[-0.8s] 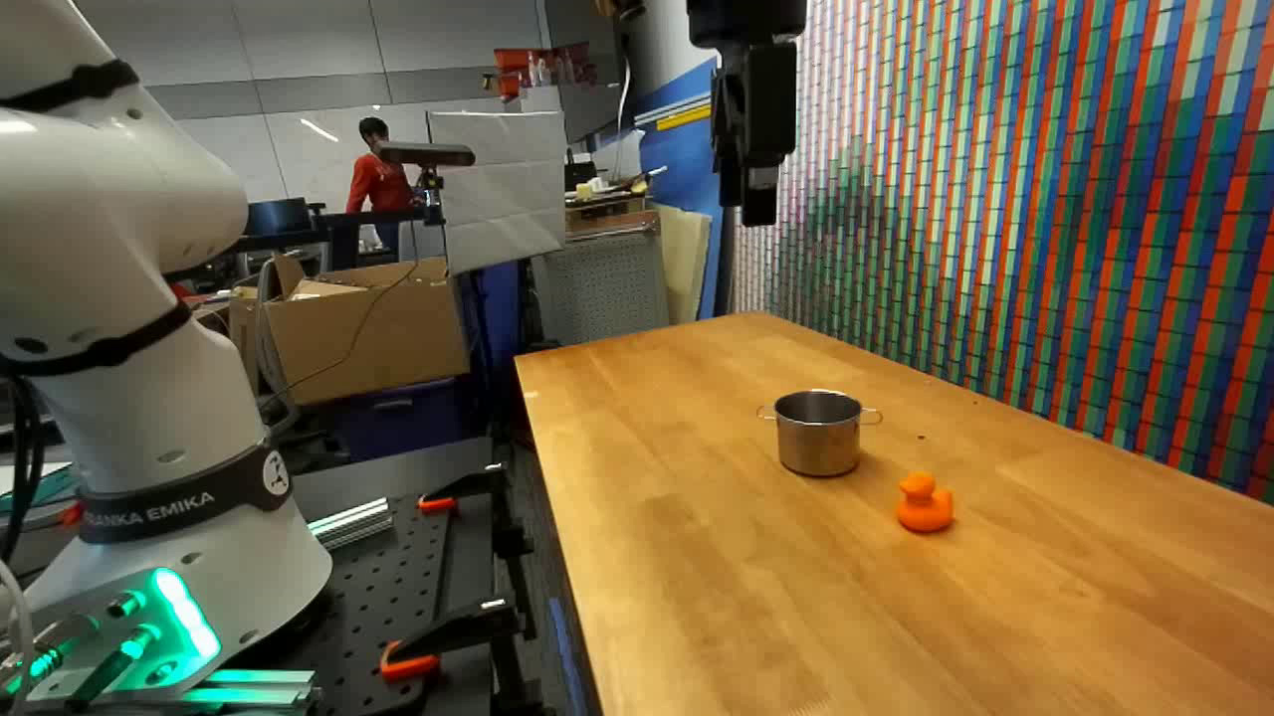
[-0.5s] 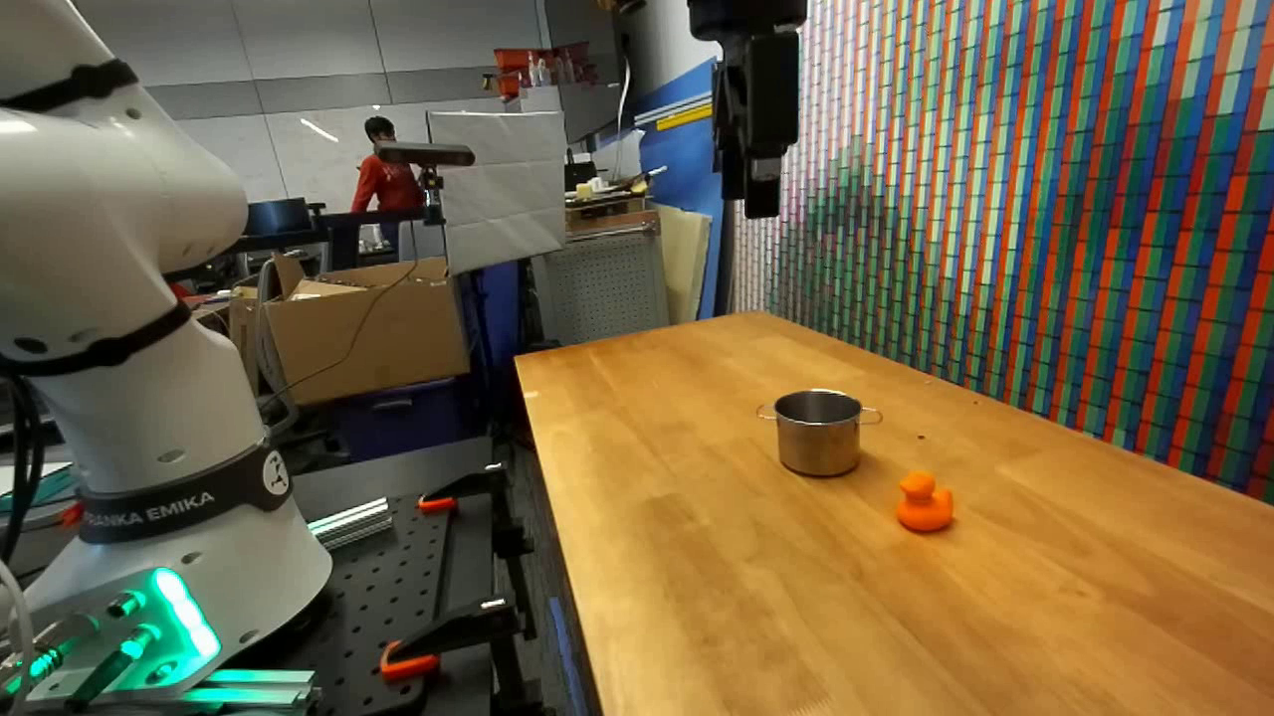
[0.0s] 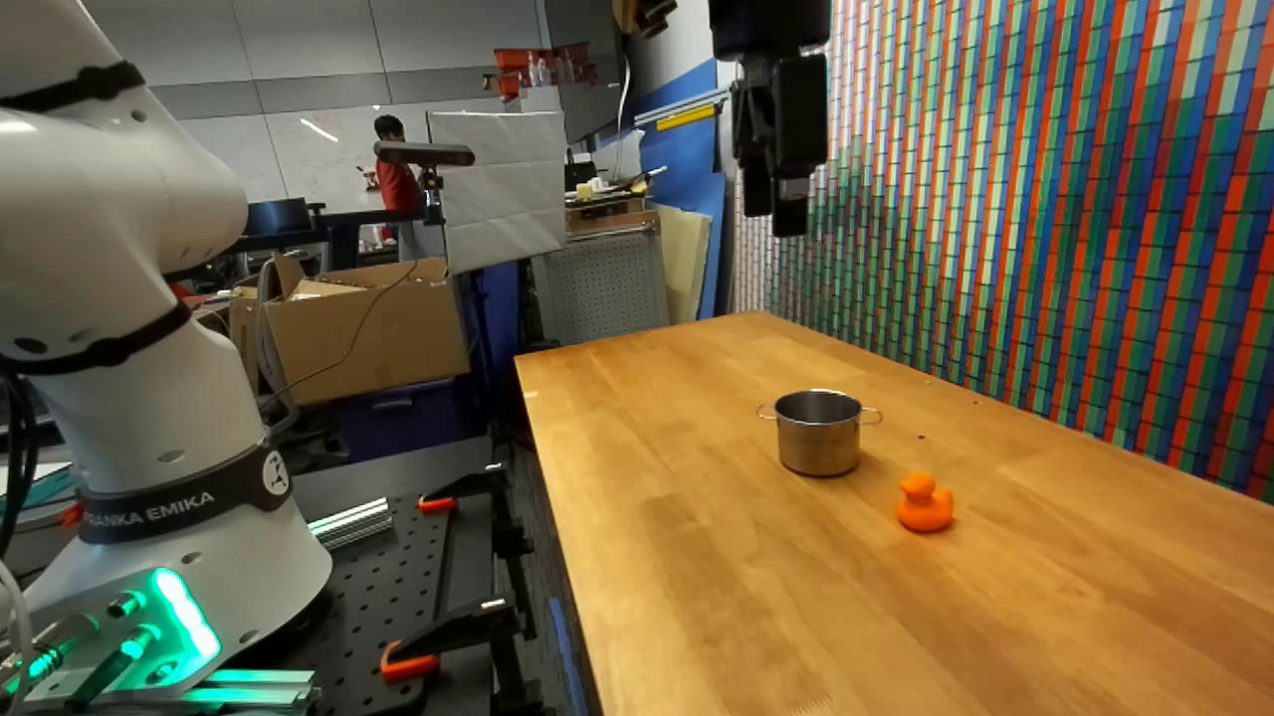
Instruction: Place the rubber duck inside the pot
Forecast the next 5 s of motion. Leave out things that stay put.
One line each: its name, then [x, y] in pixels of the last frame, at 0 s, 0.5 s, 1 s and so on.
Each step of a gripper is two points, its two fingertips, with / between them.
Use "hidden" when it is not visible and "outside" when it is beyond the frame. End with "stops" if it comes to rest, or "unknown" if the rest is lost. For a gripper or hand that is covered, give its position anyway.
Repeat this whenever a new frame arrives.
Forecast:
orange rubber duck: [924, 505] [924, 505] [924, 505] [924, 505] [924, 505] [924, 504] [917, 489] [898, 391] [830, 357] hidden hidden
gripper: [790, 236]/[759, 219] [899, 328]/[846, 299] [901, 432]/[845, 390] [943, 473]/[874, 432] [929, 511]/[860, 466] [933, 528]/[896, 504] [933, 523]/[899, 503] [912, 421]/[882, 404] [835, 381]/[812, 363] [809, 392]/[789, 375] [826, 421]/[799, 399]

